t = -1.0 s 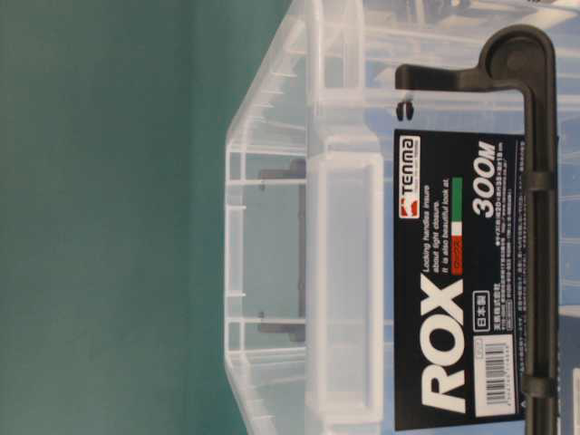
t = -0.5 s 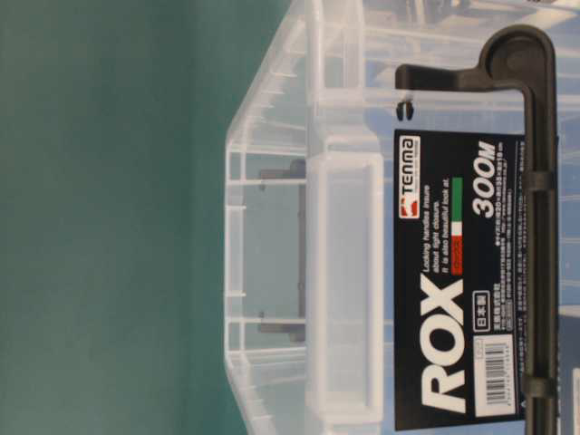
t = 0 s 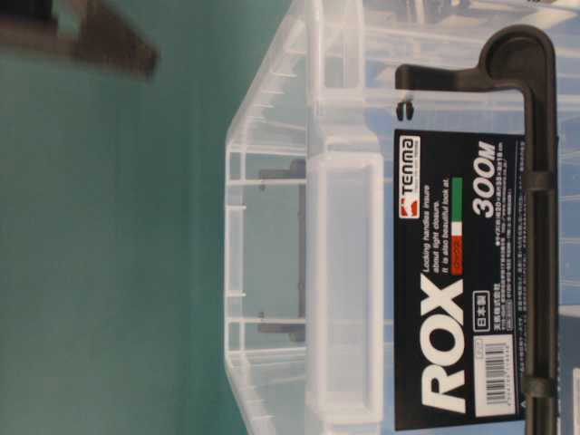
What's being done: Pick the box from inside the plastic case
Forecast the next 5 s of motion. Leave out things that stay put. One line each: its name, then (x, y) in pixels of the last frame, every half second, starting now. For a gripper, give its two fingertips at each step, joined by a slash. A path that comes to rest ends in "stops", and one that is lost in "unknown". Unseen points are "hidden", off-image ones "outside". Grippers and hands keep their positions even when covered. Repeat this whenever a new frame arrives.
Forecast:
black robot gripper: (155, 62)/(136, 65) (244, 233)/(217, 230) (351, 308)/(310, 283) (481, 386)/(419, 332) (528, 412)/(473, 353) (543, 396)/(492, 345) (538, 387)/(486, 340) (533, 387)/(483, 342) (548, 397)/(513, 367) (467, 367)/(442, 348) (225, 245)/(207, 236)

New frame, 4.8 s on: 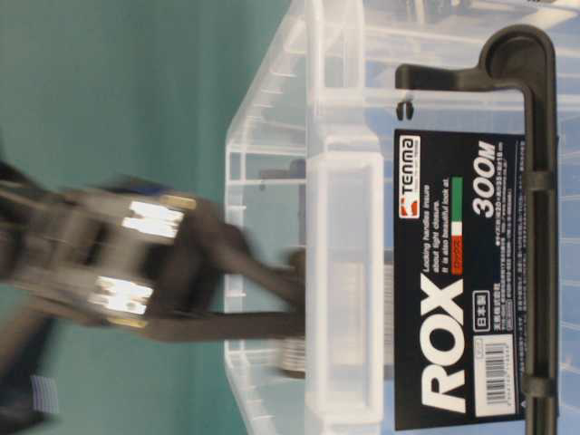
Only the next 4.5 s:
small black box: (343, 314) (21, 104) (44, 51) (72, 27) (92, 26) (95, 24) hidden hidden hidden hidden
black robot gripper: (349, 332)/(326, 313) (22, 93)/(11, 101) (41, 29)/(28, 37) (67, 0)/(52, 8) (86, 0)/(70, 8) (90, 0)/(73, 7) outside outside outside outside

